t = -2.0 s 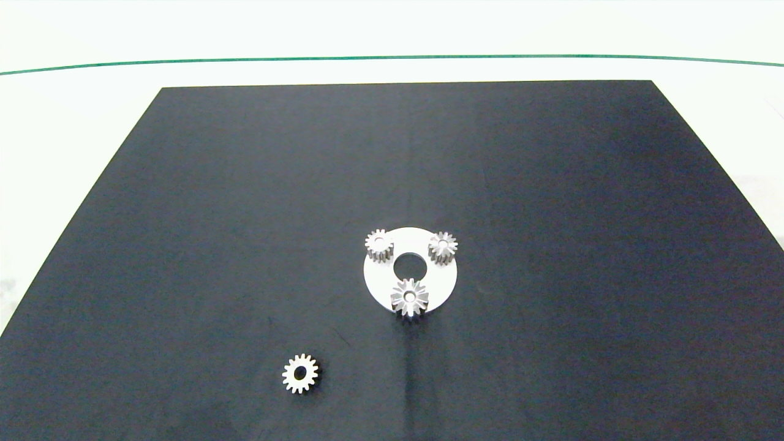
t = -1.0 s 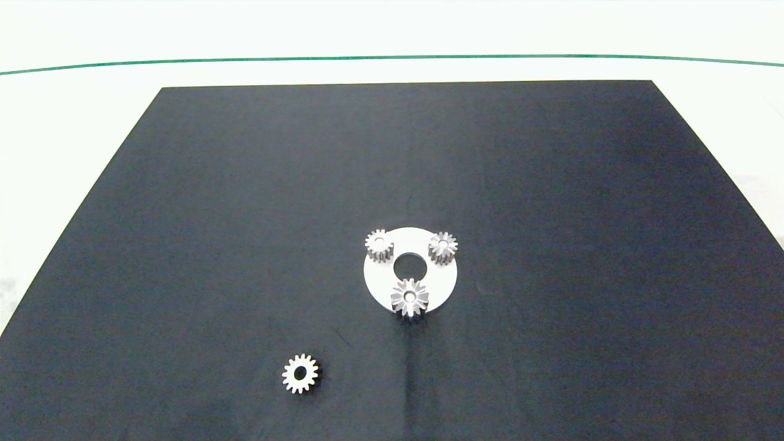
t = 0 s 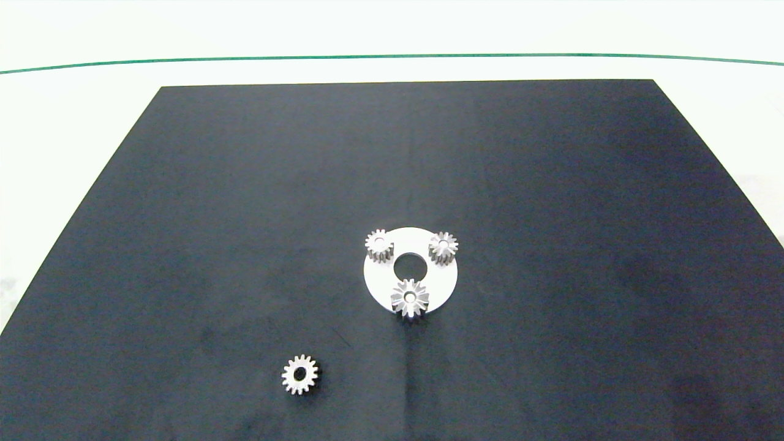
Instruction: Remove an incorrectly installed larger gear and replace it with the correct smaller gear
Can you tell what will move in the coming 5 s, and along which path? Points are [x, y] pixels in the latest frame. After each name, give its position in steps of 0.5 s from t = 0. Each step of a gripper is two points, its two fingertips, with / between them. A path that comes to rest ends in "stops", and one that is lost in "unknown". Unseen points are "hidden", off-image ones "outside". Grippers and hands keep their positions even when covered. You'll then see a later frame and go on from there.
robot's left gripper: outside outside/[62, 312] outside/[108, 306] outside/[112, 310] outside/[110, 315] outside/[105, 315] outside/[96, 315] outside/[69, 317] outside/[36, 314] stops
robot's right gripper: outside [779, 362]/outside [740, 364]/outside [720, 361]/outside [659, 313]/[727, 265] [565, 312]/[618, 247] [506, 334]/[548, 250] [464, 318]/[499, 240] [425, 325]/[458, 250] [390, 327]/[424, 256] [385, 331]/[419, 269]

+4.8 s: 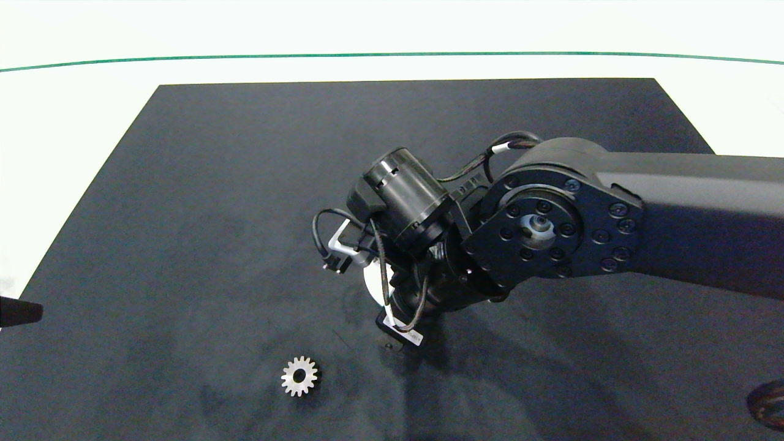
large silver gear: hidden hidden hidden [409, 299] [409, 299] [407, 298] [411, 298] [439, 308] [485, 328] [531, 348] [550, 362]
robot's right gripper: [383, 331]/[418, 264] [389, 328]/[419, 273] [398, 320]/[422, 276] [400, 314]/[420, 280] [401, 311]/[416, 286] [400, 306]/[409, 290] [401, 298]/[405, 291] [469, 310]/[472, 305] [541, 333]/[543, 329] [552, 352]/[554, 349] [546, 364]/[549, 360]

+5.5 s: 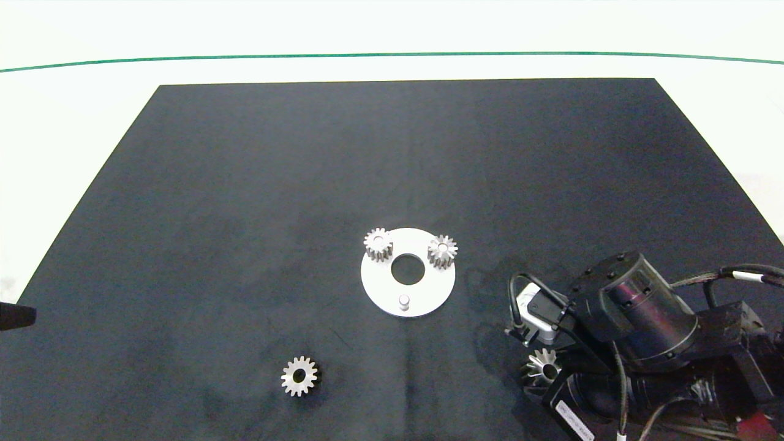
large silver gear: [545, 370] [542, 376] [540, 381] stops
robot's left gripper: outside/[24, 319] outside/[25, 320] outside/[26, 321] outside/[78, 310] [98, 319]/[197, 293] [190, 335]/[279, 313] [233, 364]/[320, 354] [253, 379]/[337, 376] [266, 378]/[345, 380] [266, 383]/[337, 387] [269, 380]/[327, 383]
robot's right gripper: [541, 371]/[544, 367] [513, 413]/[554, 347] [520, 409]/[563, 341] [575, 352]/[637, 293] [647, 294]/[737, 268] [649, 286]/[740, 262] [651, 282]/[743, 259] [652, 282]/[744, 259] [647, 280]/[738, 258] stops

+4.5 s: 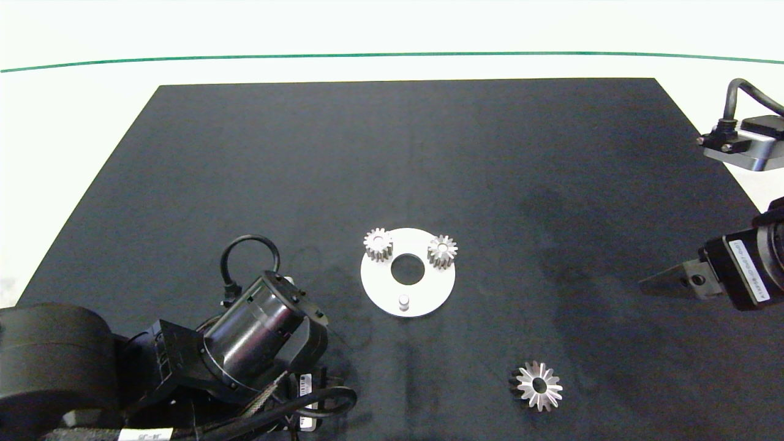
small silver gear: hidden hidden hidden hidden hidden hidden hidden hidden hidden [319, 303] [355, 301]
robot's left gripper: [266, 383]/[336, 387] [269, 380]/[327, 383] [274, 375]/[318, 376] [278, 376]/[313, 378] [279, 383]/[314, 385] [285, 388]/[313, 391] [292, 387]/[308, 389] [297, 380]/[302, 381] [294, 347]/[294, 347] [320, 314]/[320, 314] [356, 315]/[356, 315]
robot's right gripper: [646, 280]/[737, 258] [645, 282]/[735, 259] [642, 282]/[733, 260] [779, 261]/outside [709, 263]/outside [642, 283]/[733, 261] [637, 284]/[726, 260] [627, 287]/[714, 262] [646, 283]/[736, 257] [689, 286]/[781, 255] [729, 267]/outside

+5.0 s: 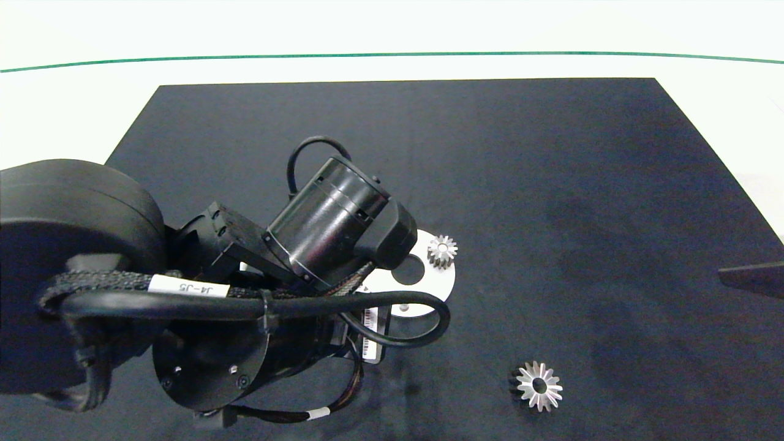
small silver gear: [355, 301] hidden hidden hidden hidden hidden hidden hidden hidden hidden [405, 301]
robot's left gripper: [356, 315]/[356, 315] [386, 305]/[386, 305] [404, 305]/[404, 305] [413, 305]/[413, 305] [412, 307]/[412, 307] [407, 304]/[407, 304] [402, 300]/[402, 300] [400, 306]/[400, 306] [403, 305]/[403, 305] [370, 293]/[442, 318] [359, 293]/[434, 317]
robot's right gripper: [729, 267]/outside [758, 248]/outside [765, 250]/outside stops

